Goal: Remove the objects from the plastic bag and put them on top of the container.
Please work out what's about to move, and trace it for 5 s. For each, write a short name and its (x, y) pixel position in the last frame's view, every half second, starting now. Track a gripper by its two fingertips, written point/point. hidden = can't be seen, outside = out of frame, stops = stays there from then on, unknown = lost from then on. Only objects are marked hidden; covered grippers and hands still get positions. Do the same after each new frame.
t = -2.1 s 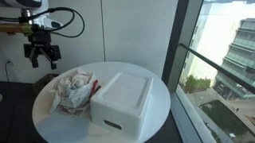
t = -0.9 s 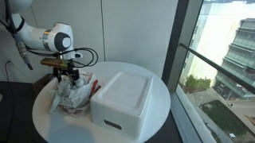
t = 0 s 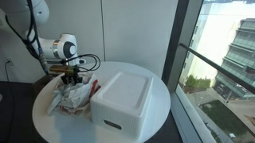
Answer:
light grey cloth: (64, 91) (68, 84) (72, 69) (86, 57) (106, 63) (125, 76) (131, 75) (131, 78) stops
pale peach cloth: (79, 83) (82, 80) (84, 64) (101, 57) (120, 67) (139, 83) (139, 85) stops
gripper: (75, 91)/(71, 91) (78, 81)/(75, 81) (76, 61)/(73, 60) (86, 50)/(84, 47) (126, 56)/(125, 52) (129, 73)/(128, 69) (136, 67)/(132, 56) (108, 56)/(100, 48) (83, 63)/(75, 57) (90, 79)/(82, 74) (86, 87)/(78, 82)

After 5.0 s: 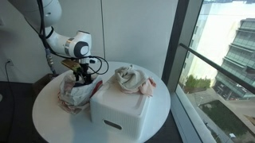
navy blue cloth: (82, 86) (83, 87) (83, 87) (87, 84) (90, 74) (96, 56) (121, 43) (127, 72) (130, 79) (128, 78) (127, 78)
gripper: (86, 87)/(78, 82) (88, 95)/(79, 91) (85, 94)/(80, 93) (84, 92)/(84, 91) (88, 73)/(87, 73) (93, 49)/(92, 48) (118, 29)/(118, 28) (124, 62)/(123, 61) (125, 75)/(122, 70) (120, 44)/(113, 38) (90, 56)/(82, 52)

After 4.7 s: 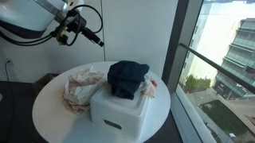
bright pink cloth: hidden hidden hidden hidden hidden hidden hidden hidden (91, 77) (106, 69) (121, 60)
gripper: (103, 45)/(96, 41) (88, 65)/(80, 61) (85, 81)/(76, 77) (92, 85)/(83, 81) (92, 90)/(83, 86) (93, 95)/(85, 92) (91, 95)/(88, 94) (88, 89)/(86, 88) (84, 66)/(83, 66) (89, 48)/(87, 47) (117, 40)/(116, 38)

